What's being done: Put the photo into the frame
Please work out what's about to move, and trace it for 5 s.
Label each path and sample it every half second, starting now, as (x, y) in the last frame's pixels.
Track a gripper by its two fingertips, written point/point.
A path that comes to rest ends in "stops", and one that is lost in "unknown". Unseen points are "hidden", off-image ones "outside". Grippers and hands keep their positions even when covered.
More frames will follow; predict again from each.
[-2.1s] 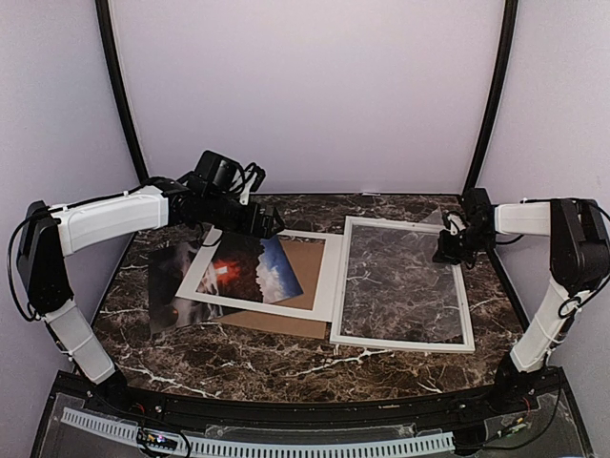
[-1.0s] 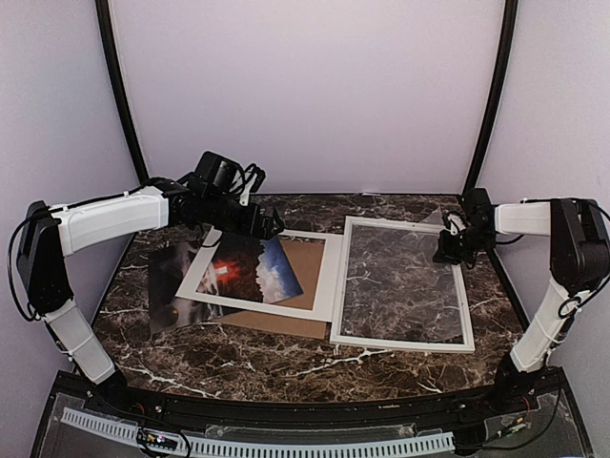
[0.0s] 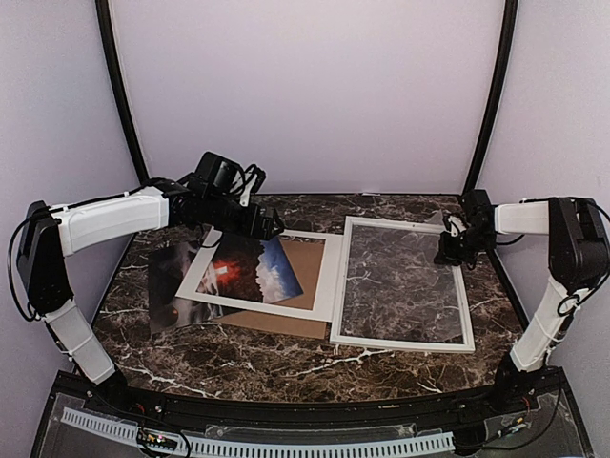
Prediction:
robot's left gripper: (252, 224)/(283, 229) (252, 225)/(283, 230) (253, 225)/(284, 231) (284, 247)/(314, 256) (346, 270)/(373, 281) (366, 285)/(391, 290) (366, 285)/(391, 288) (364, 286)/(389, 290) (362, 286)/(387, 290) (361, 286)/(386, 290) (366, 275)/(390, 282)
robot's right gripper: (436, 261)/(436, 261) (436, 260)/(436, 260) (434, 259)/(436, 260) (429, 259)/(437, 262) (424, 261)/(436, 265) (421, 261)/(434, 266) (421, 260)/(436, 264) (430, 256)/(445, 261) (437, 256)/(452, 260) (450, 247)/(465, 252) (447, 236)/(462, 243)

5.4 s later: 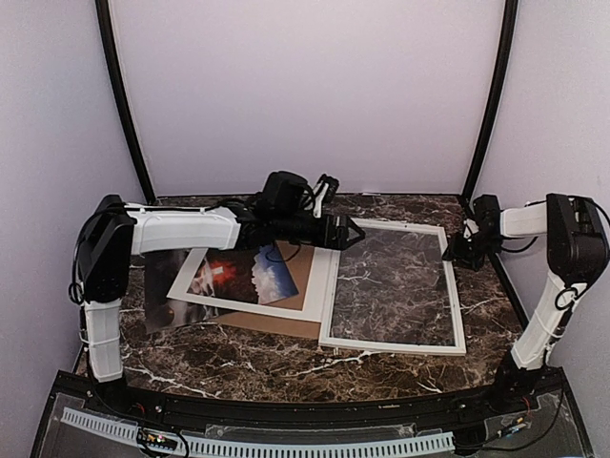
robot's left gripper: (335, 232)/(362, 235) (244, 230)/(275, 229) (215, 229)/(247, 228) (203, 233)/(236, 232) (202, 234)/(234, 233) (189, 240)/(220, 237) (161, 256)/(189, 245) (158, 267)/(183, 254) (162, 273)/(186, 260) (167, 277)/(189, 264) (177, 277)/(196, 264)
robot's right gripper: (443, 256)/(457, 263) (447, 271)/(455, 274) (453, 272)/(457, 274) (455, 266)/(459, 267) (443, 265)/(448, 265) (431, 251)/(448, 252) (330, 249)/(350, 248) (279, 288)/(298, 284) (288, 297)/(307, 293) stops

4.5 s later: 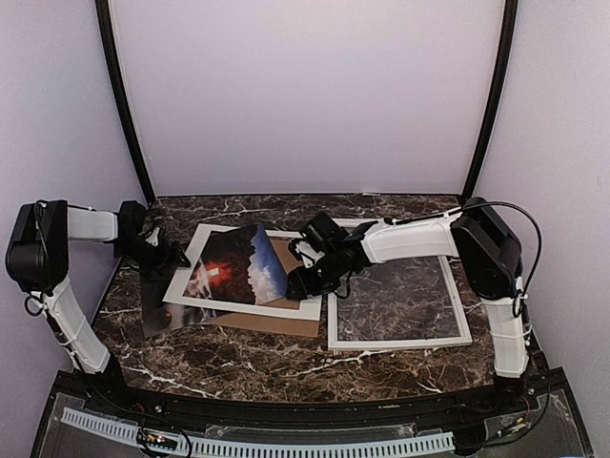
white mat border: (251, 269) (252, 265) (253, 262) (254, 258) (254, 255) (253, 250) (253, 245) (253, 240) (255, 234) (259, 227) (268, 230)
robot's left gripper: (168, 278)/(190, 265) (178, 277)/(197, 264) (185, 276)/(202, 262) (193, 275)/(210, 265) (194, 266)/(209, 262) (196, 256)/(206, 257) (195, 247)/(202, 248) (192, 241)/(199, 243) (193, 235)/(199, 236) (194, 222)/(200, 222) (189, 210)/(195, 211)
robot's right gripper: (288, 297)/(307, 293) (288, 297)/(307, 293) (288, 297)/(307, 293) (288, 297)/(307, 293) (287, 297)/(306, 293) (286, 297)/(305, 293) (285, 297)/(305, 293) (282, 285)/(304, 282) (304, 218)/(329, 220) (327, 249)/(349, 256) (334, 224)/(358, 227)

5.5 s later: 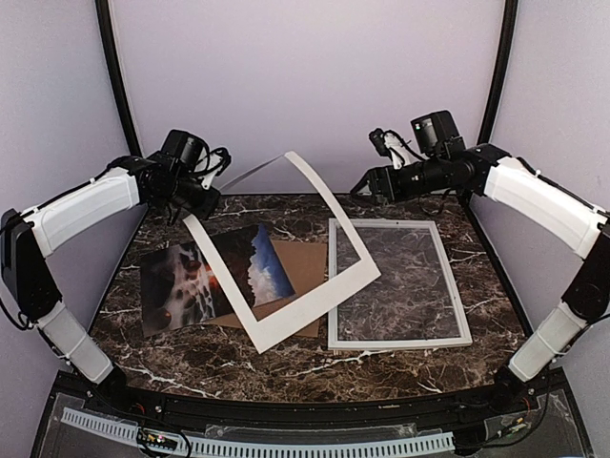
white mat border: (279, 248) (287, 264) (296, 266) (303, 265) (344, 268) (382, 274) (392, 275) stops
robot's left gripper: (211, 202)/(216, 205) (233, 201)/(238, 205) (237, 200)/(242, 205) (236, 202)/(244, 210) (236, 191)/(260, 214) (237, 191)/(262, 213) (239, 192)/(264, 215) (242, 195)/(266, 218) stops
robot's right gripper: (352, 195)/(374, 192) (349, 225)/(362, 228) (347, 227)/(349, 229) (349, 229)/(350, 229) (372, 226)/(373, 226) (426, 249)/(426, 249) (439, 257)/(440, 258) (439, 258)/(439, 258) (436, 259)/(437, 260) stops

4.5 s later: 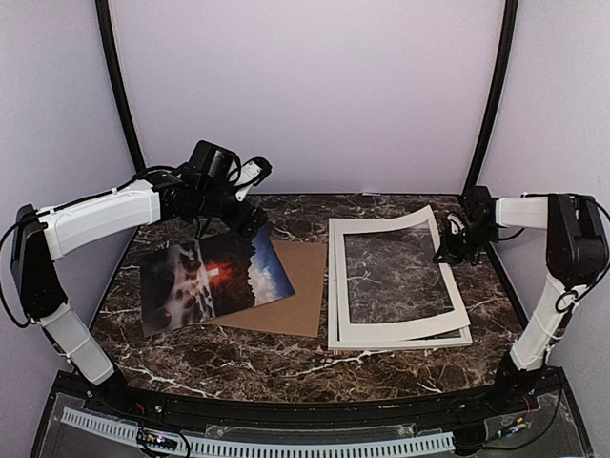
robot's left gripper: (238, 197)/(265, 221) (239, 198)/(265, 222) (237, 199)/(264, 223) (233, 199)/(262, 223) (230, 205)/(259, 228) (207, 217)/(238, 226) (171, 239)/(199, 232) (135, 271)/(160, 253) (135, 286)/(158, 267) (139, 292)/(161, 274) (142, 290)/(161, 272)
robot's right gripper: (435, 260)/(435, 260) (435, 263)/(437, 264) (430, 261)/(440, 265) (431, 260)/(445, 265) (436, 259)/(454, 263) (405, 252)/(425, 254) (324, 255)/(344, 256) (275, 269)/(294, 269) (271, 278)/(289, 278) stops

